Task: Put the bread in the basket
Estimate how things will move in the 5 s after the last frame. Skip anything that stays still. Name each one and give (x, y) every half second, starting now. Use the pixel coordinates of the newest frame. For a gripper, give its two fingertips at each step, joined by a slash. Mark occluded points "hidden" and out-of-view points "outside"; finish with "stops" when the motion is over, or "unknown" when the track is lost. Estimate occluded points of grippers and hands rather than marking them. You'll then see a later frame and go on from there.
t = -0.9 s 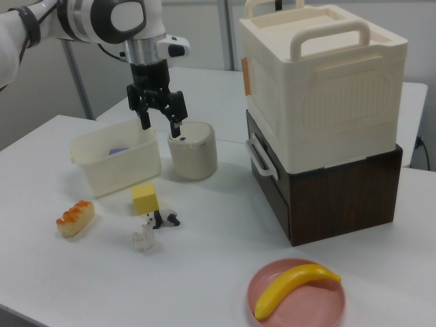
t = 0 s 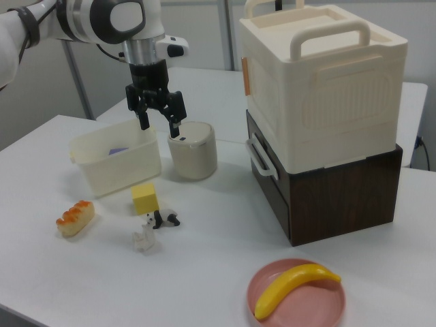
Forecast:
bread with orange topping: (76, 218) (76, 218) (76, 218) (76, 218) (76, 218) (76, 218) (68, 206) (58, 191) (82, 174) (109, 157) hidden
black robot gripper: (145, 129)/(175, 137) (137, 139)/(169, 145) (138, 150)/(164, 154) (129, 164)/(150, 167) (94, 183)/(120, 184) (60, 201)/(90, 200) (50, 196)/(77, 199) (45, 187)/(66, 195) (71, 167)/(85, 174) (99, 145)/(108, 151) (109, 132)/(121, 138)

